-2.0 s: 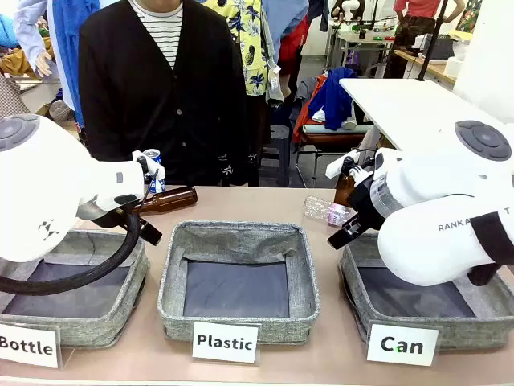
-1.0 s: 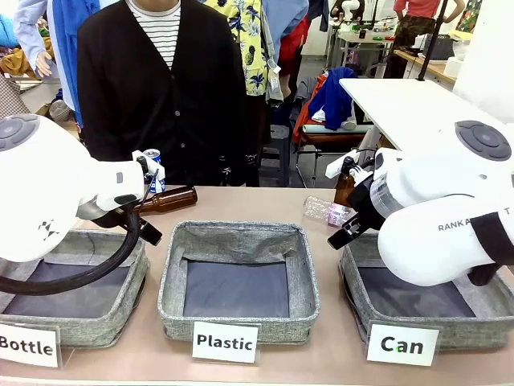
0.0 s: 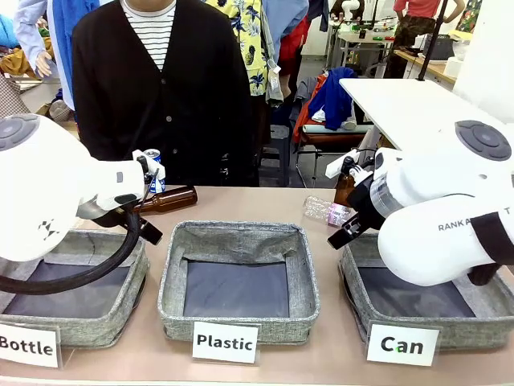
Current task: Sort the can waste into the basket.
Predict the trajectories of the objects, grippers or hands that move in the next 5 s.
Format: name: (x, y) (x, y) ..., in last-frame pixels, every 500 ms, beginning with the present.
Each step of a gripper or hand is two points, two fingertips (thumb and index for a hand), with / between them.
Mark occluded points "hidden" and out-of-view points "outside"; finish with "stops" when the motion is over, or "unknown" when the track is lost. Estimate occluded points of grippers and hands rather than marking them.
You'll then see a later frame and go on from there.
brown glass bottle: (347, 182) (347, 182) (347, 182) (347, 182) (347, 182) (347, 182) (347, 182) (334, 166) (271, 138) (189, 128) (147, 122)
hand on the left: outside outside outside outside outside outside outside outside (69, 176)/(58, 183) (115, 140)/(118, 153) (141, 134)/(147, 146)
hand on the right: outside outside outside outside (249, 163)/(257, 165) (330, 149)/(352, 143) (356, 169)/(361, 171) (344, 153)/(337, 159) (268, 116)/(264, 126) (173, 101)/(174, 110) (131, 95)/(128, 97)
robot's left gripper: (162, 241)/(134, 222) (172, 197)/(142, 180) (30, 143)/(7, 147) outside outside outside outside outside outside outside outside
robot's right gripper: (356, 222)/(329, 242) (363, 190)/(336, 202) (482, 172)/(470, 151) outside outside outside/(501, 151) (487, 176)/(453, 169) (490, 169)/(457, 159) (501, 167)/(468, 162) (473, 176)/(446, 177) (454, 185)/(431, 190)

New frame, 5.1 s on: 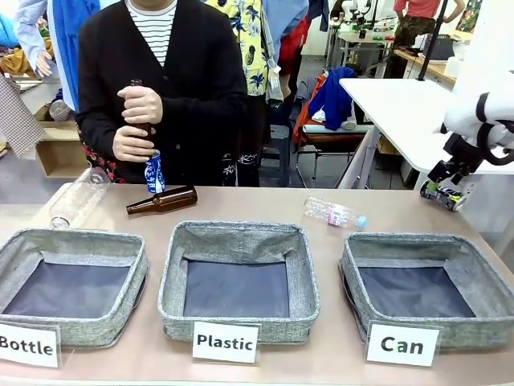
brown glass bottle: (139, 121) (105, 164) (62, 245) (49, 288) (47, 296) (45, 305) stops
dented black can: (443, 195) (443, 195) (443, 195) (449, 186) (459, 170) (469, 154) (491, 211) (473, 247) (414, 298) (401, 291) (416, 299)
hand on the left: (146, 133)/(153, 145) (104, 165)/(104, 184) (64, 232)/(48, 259) (71, 247)/(51, 271) (96, 213)/(84, 230) (121, 179)/(116, 189) outside outside outside outside outside
hand on the right: (123, 93)/(119, 94) (177, 133)/(178, 140) (230, 175)/(234, 180) outside outside outside outside outside (239, 184)/(247, 186) (289, 189)/(311, 186) (315, 214)/(347, 203)
robot's left gripper: outside outside outside outside outside outside outside (13, 184)/(8, 200) (10, 181)/(8, 198) stops
robot's right gripper: (452, 185)/(429, 190) (445, 190)/(424, 196) (438, 196)/(423, 200) (437, 197)/(426, 200) (437, 188)/(430, 190) (454, 158)/(447, 157) (477, 221)/(480, 223) (466, 238)/(485, 248) (463, 238)/(479, 246) (455, 202)/(486, 179) (445, 156)/(464, 116)

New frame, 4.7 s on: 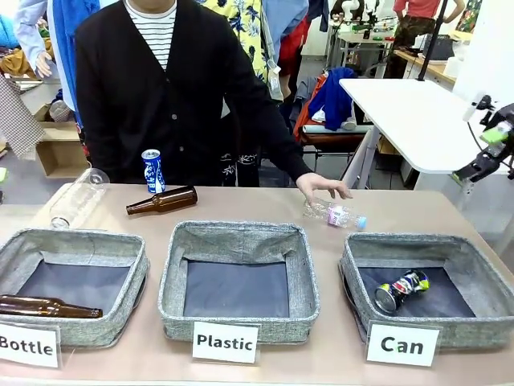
dented black can: (402, 291) (425, 305) stops
small plastic bottle with blue cap: (334, 213) (334, 213) (323, 205) (303, 208) (266, 256) (255, 285) stops
hand on the right: (312, 205)/(344, 197) (318, 220)/(349, 207) (300, 211)/(337, 195) (276, 212)/(318, 198) (249, 241)/(291, 234) (248, 214)/(291, 216) (245, 172)/(270, 177) (242, 166)/(249, 166) outside outside outside
robot's left gripper: (8, 181)/(7, 198) (8, 181)/(7, 198) (8, 180)/(7, 198) (11, 181)/(9, 198) (53, 148)/(38, 153) (100, 141)/(93, 129) (102, 135)/(98, 124) (117, 162)/(116, 143) (130, 173)/(127, 157) (143, 175)/(138, 161) (154, 178)/(149, 164)
robot's right gripper: (458, 179)/(484, 144) (442, 155)/(460, 115) (447, 159)/(466, 118) stops

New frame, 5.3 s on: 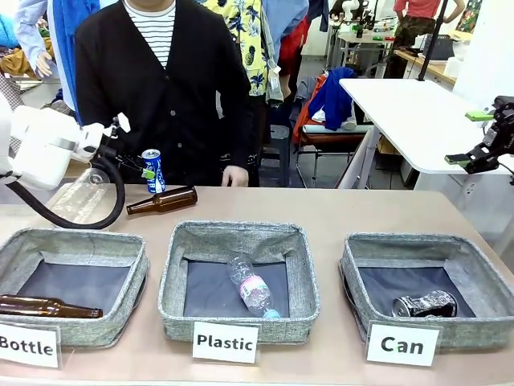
blue and white can: (153, 171) (154, 171) (128, 162) (29, 142) hidden hidden hidden hidden hidden (39, 114) (133, 143)
brown glass bottle: (164, 201) (164, 201) (164, 201) (163, 201) (154, 199) (116, 198) (86, 252) (85, 279) (80, 293) stops
hand on the right: (224, 186)/(234, 188) (216, 164)/(220, 169) (186, 178)/(191, 189) (166, 187)/(166, 211) (159, 187)/(155, 209) (119, 187)/(112, 207) (88, 240)/(80, 260) (101, 227)/(97, 243) (155, 162)/(157, 170) outside outside
robot's left gripper: (156, 178)/(151, 164) (163, 173)/(159, 164) (150, 163)/(151, 155) outside outside outside outside outside outside outside (184, 129)/(187, 112)

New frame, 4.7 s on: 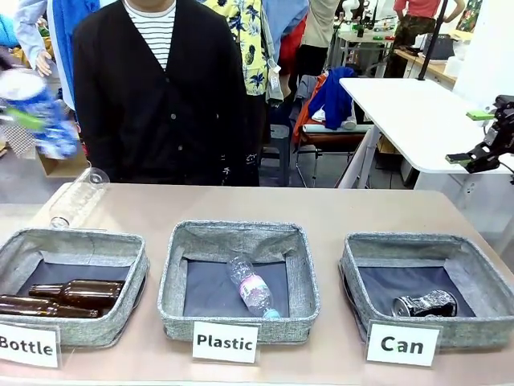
dented black can: (425, 306) (425, 306) (425, 306) (425, 306) (425, 306) (425, 306) (423, 306) (419, 306) (416, 306) stops
small plastic bottle with blue cap: (253, 288) (253, 288) (253, 288) (253, 288) (253, 288) (253, 288) (253, 288) (253, 288) (253, 288) (260, 288) (272, 288)
blue and white can: (39, 114) (195, 162) (337, 210) (414, 258) (428, 269) (429, 271) (431, 276) stops
large clear plastic bottle: (79, 199) (79, 199) (79, 199) (79, 199) (79, 199) (91, 186) (126, 191) (171, 212) (215, 233) (234, 248) (235, 259)
hand on the left: outside outside outside outside (88, 201)/(52, 205) (102, 191)/(68, 203) (141, 191)/(112, 209) (191, 200)/(168, 221) (241, 210)/(223, 232) (244, 207)/(233, 226) (214, 195)/(212, 210)
robot's left gripper: (58, 128)/(69, 106) (254, 150)/(251, 136) (362, 214)/(350, 202) (446, 261)/(430, 243) (453, 270)/(438, 251) (454, 287)/(442, 266) (479, 281)/(465, 251) (486, 283)/(467, 238) (466, 275)/(447, 233) (422, 215)/(400, 179) (412, 219)/(390, 184)
robot's right gripper: (448, 159)/(467, 118) (472, 181)/(489, 137) outside outside outside outside outside outside outside (512, 236)/outside outside

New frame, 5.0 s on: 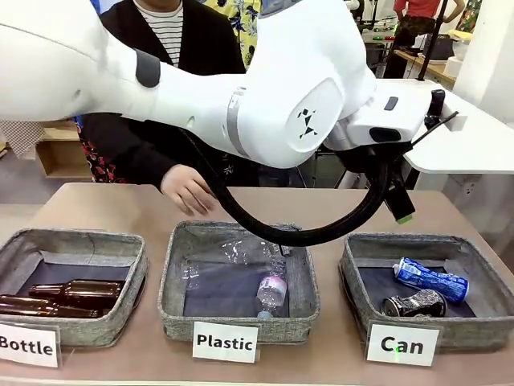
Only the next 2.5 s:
hand on the left: (214, 195)/(212, 210) (170, 187)/(161, 198) (143, 183)/(131, 191) outside outside outside
robot's left gripper: (412, 219)/(390, 184) (377, 166)/(348, 139) (213, 125)/(188, 121) (60, 168)/(54, 190) (49, 202)/(62, 229) (43, 200)/(55, 227)
robot's right gripper: outside (490, 224)/(495, 188) (386, 203)/(384, 169) (334, 207)/(330, 172) (364, 194)/(365, 157) (359, 196)/(361, 158)

